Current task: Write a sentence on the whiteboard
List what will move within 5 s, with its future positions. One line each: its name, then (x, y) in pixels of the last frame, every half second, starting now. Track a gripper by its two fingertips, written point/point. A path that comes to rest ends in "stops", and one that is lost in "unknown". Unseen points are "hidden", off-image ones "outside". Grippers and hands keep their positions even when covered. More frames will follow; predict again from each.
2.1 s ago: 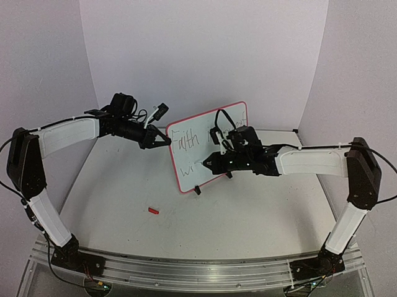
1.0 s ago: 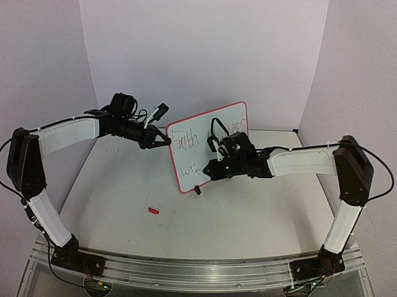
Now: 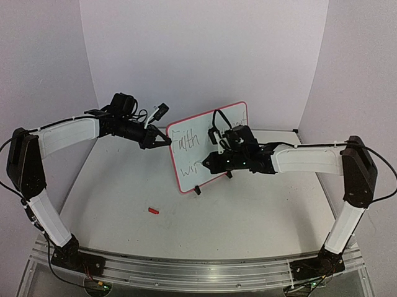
white marker pen: (208, 164) (210, 164) (213, 166) (214, 169) (214, 169) (214, 167) (214, 162) (222, 164) (227, 158) (222, 159) (221, 161)
right gripper: (202, 165)/(202, 161) (204, 164)/(204, 161) (206, 167)/(206, 164) (208, 170)/(208, 167) (208, 170)/(208, 167) (207, 168)/(207, 164) (207, 163)/(207, 160) (216, 165)/(216, 162) (221, 159)/(221, 156) (216, 160)/(216, 157) (215, 161)/(215, 159)

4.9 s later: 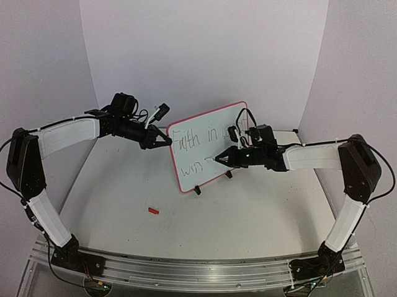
white marker pen: (221, 160) (221, 163) (222, 166) (223, 167) (221, 168) (225, 165) (226, 164) (227, 165) (232, 159) (239, 154) (247, 148)
left gripper: (172, 143)/(172, 140) (172, 143)/(172, 140) (172, 143)/(172, 140) (172, 143)/(172, 140) (172, 143)/(172, 140) (172, 144)/(172, 140) (172, 144)/(172, 140) (172, 144)/(172, 141) (172, 150)/(172, 147) (168, 156)/(168, 152) (150, 163)/(150, 160)
right gripper: (215, 160)/(215, 158) (214, 164)/(214, 161) (215, 167)/(215, 164) (217, 168)/(217, 165) (215, 170)/(215, 167) (219, 166)/(219, 163) (220, 165)/(220, 162) (220, 165)/(220, 163) (226, 160)/(226, 157) (233, 155)/(233, 152) (242, 149)/(242, 145)

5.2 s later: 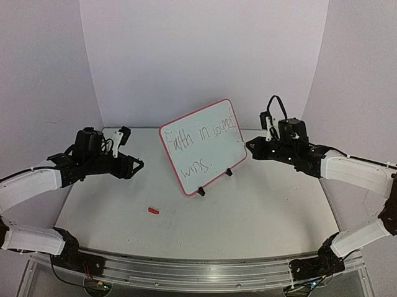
white marker pen: (251, 145) (256, 167) (256, 172) (256, 174) (257, 174) (257, 174) (257, 175) (257, 175) (244, 180) (232, 199) (226, 208)
red marker cap: (153, 211) (153, 211) (153, 211) (153, 214) (153, 226) (156, 227) (157, 230) (158, 229) (165, 224) (191, 223) (198, 229)
left gripper: (143, 166)/(143, 163) (150, 187)/(151, 184) (158, 198)/(158, 195) (165, 210)/(165, 206) (166, 224)/(167, 221) (161, 230)/(163, 226) (160, 234)/(162, 229) (157, 235)/(160, 225) (163, 230)/(164, 221) (190, 228)/(188, 222) (196, 233)/(194, 227)
right gripper: (246, 146)/(246, 143) (250, 168)/(250, 166) (250, 173)/(250, 170) (250, 176)/(250, 173) (251, 176)/(251, 173) (251, 176)/(251, 173) (251, 176)/(251, 173) (251, 176)/(251, 173) (239, 182)/(238, 179) (230, 201)/(228, 198) (225, 210)/(223, 207)

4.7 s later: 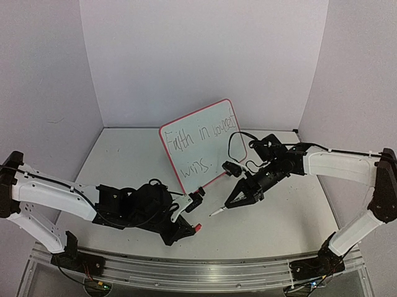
white marker pen: (228, 206) (224, 210) (221, 214) (219, 216) (217, 218) (216, 217) (216, 216) (215, 216) (218, 206) (223, 221) (223, 233)
red marker cap: (197, 229) (199, 229) (200, 228) (200, 229) (200, 230) (201, 229) (201, 228) (201, 227) (203, 216) (208, 223) (208, 232)
left gripper: (195, 233)/(193, 227) (197, 233)/(195, 227) (199, 233)/(197, 228) (199, 234)/(197, 229) (199, 235)/(197, 230) (199, 234)/(197, 228) (200, 233)/(197, 227) (199, 232)/(197, 227) (196, 215)/(195, 210) (184, 200)/(185, 196) (157, 184)/(156, 175)
right gripper: (226, 208)/(225, 205) (223, 212)/(221, 208) (220, 216)/(218, 212) (217, 218)/(215, 215) (214, 221)/(212, 217) (211, 222)/(209, 218) (211, 222)/(208, 218) (210, 222)/(208, 218) (215, 210)/(213, 206) (223, 204)/(214, 202) (247, 192)/(239, 187)

